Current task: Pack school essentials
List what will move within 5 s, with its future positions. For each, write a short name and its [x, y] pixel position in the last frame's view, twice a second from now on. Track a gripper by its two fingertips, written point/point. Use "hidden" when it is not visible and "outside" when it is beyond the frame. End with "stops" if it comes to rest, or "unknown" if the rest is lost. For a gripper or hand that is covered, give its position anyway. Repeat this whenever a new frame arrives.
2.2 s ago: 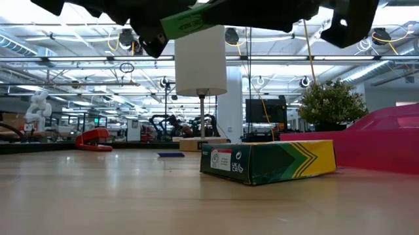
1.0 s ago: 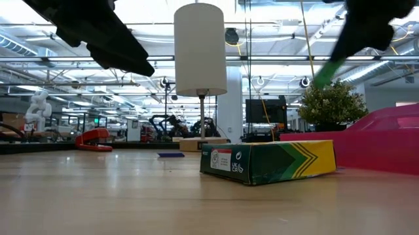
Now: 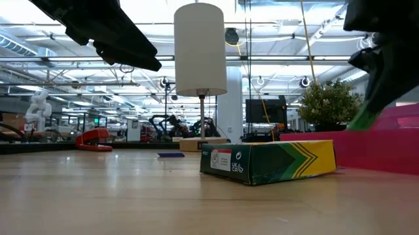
green highlighter: [365, 116] [373, 133] hidden hidden hidden hidden hidden hidden hidden hidden hidden
robot's left gripper: [160, 67]/[155, 55] [163, 63]/[159, 51] [163, 64]/[159, 52] [164, 69]/[160, 59] [164, 69]/[161, 60] [164, 74]/[163, 69] [161, 123]/[162, 126] [160, 138]/[160, 139] [162, 148]/[163, 151] [165, 156]/[166, 159] [166, 157]/[166, 159]
robot's right gripper: [367, 107]/[366, 107] [372, 131]/[369, 130] [381, 130]/[368, 130] [388, 133]/[378, 133] [384, 144]/[384, 144] [374, 128]/[374, 128] [338, 76]/[338, 76] [339, 76]/[339, 76] [332, 70]/[332, 70] [334, 67]/[334, 67] [331, 61]/[331, 62]

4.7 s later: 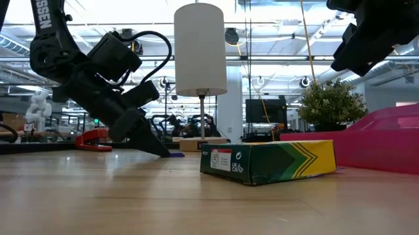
purple highlighter: [171, 155] [171, 155] [172, 135] [179, 84] [182, 38] [185, 12] [183, 13] [200, 20] [247, 42] [314, 55] [353, 88]
robot's left gripper: [165, 158]/[165, 160] [167, 155]/[167, 157] [173, 137]/[173, 138] [178, 91]/[175, 87] [179, 39]/[169, 27] [181, 24]/[172, 10] [179, 23]/[170, 7] [182, 23]/[171, 1] [183, 26]/outside [185, 41]/[177, 16] [184, 40]/[174, 13]
robot's right gripper: [333, 66]/[333, 66] [330, 60]/[330, 60] [305, 54]/[305, 54] [258, 50]/[254, 51] [209, 26]/[206, 15] [202, 20]/[200, 11] [193, 16]/[191, 12] [192, 13]/[191, 12] [217, 24]/[216, 24] [317, 51]/[315, 51] [381, 81]/[378, 81]

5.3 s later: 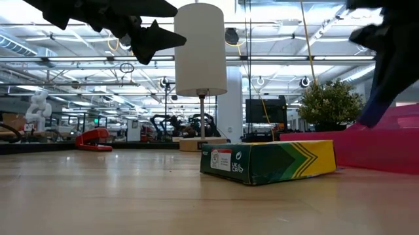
purple highlighter: [376, 107] [373, 129] hidden hidden hidden hidden hidden hidden hidden hidden hidden
robot's left gripper: [184, 40]/[175, 13] [184, 40]/[175, 13] [184, 40]/[175, 13] [184, 40]/[175, 14] [177, 32]/[167, 4] [163, 56]/[157, 33] [147, 56]/[134, 32] [146, 58]/[133, 34] [147, 57]/[134, 35] [154, 61]/[143, 42] [156, 56]/[145, 37]
robot's right gripper: [375, 98]/[372, 97] [365, 127]/[363, 126] [381, 134]/[370, 130] [397, 128]/[377, 130] [335, 80]/[323, 89] [293, 99]/[271, 104] [282, 142]/[247, 141] [287, 149]/[252, 151] [287, 141]/[248, 146] [285, 141]/[250, 146] [287, 145]/[251, 146]

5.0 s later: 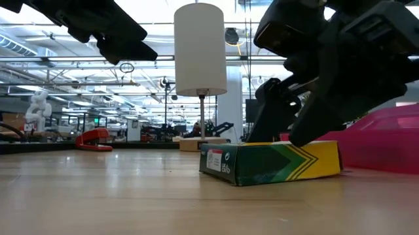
green and yellow crayon box: [270, 162] [270, 162] [270, 162] [270, 162] [269, 161] [268, 140] [283, 102] [331, 89] [370, 98] [382, 103] [386, 123]
robot's right gripper: [287, 145]/[251, 146] [296, 180]/[256, 167] [294, 181]/[257, 168] [292, 179]/[255, 167] [291, 178]/[255, 167] [288, 177]/[256, 167] [286, 105]/[260, 119] [352, 92]/[324, 104] [394, 101]/[360, 106] [405, 104]/[370, 104] [412, 127]/[373, 121]

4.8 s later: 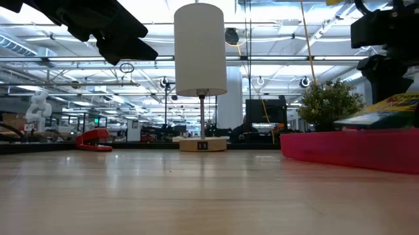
green and yellow crayon box: [388, 116] [384, 133] stops
robot's left gripper: [156, 55]/[145, 34] [156, 55]/[146, 34] [156, 55]/[146, 34] [157, 54]/[146, 33] [158, 55]/[149, 36] [159, 54]/[149, 35] [160, 50]/[149, 29] [164, 52]/[154, 34] [176, 43]/[171, 28] [172, 36]/[173, 33] [156, 55]/[156, 55]
robot's right gripper: [414, 123]/[377, 117] [399, 127]/[364, 119] [385, 91]/[359, 97] [393, 107]/[372, 110] [400, 119]/[376, 121] [383, 97]/[363, 105] [351, 78]/[335, 92] [334, 41]/[317, 66] [332, 24]/[316, 41] [327, 17]/[327, 17] [327, 30]/[326, 30]

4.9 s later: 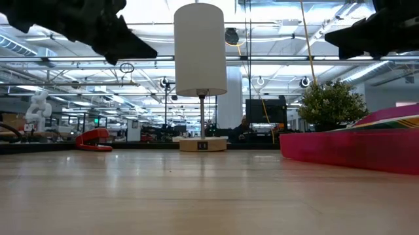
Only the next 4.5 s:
robot's left gripper: [158, 52]/[158, 52] [157, 51]/[157, 51] [158, 51]/[158, 51] [158, 50]/[158, 49] [158, 50]/[158, 49] [156, 46]/[156, 45] [142, 38]/[142, 37] [121, 61]/[121, 60] [110, 55]/[109, 55] [103, 51]/[102, 50]
robot's right gripper: [328, 30]/[328, 30] [327, 44]/[327, 44] [340, 34]/[340, 34] [335, 49]/[335, 49] [330, 59]/[330, 59] stops

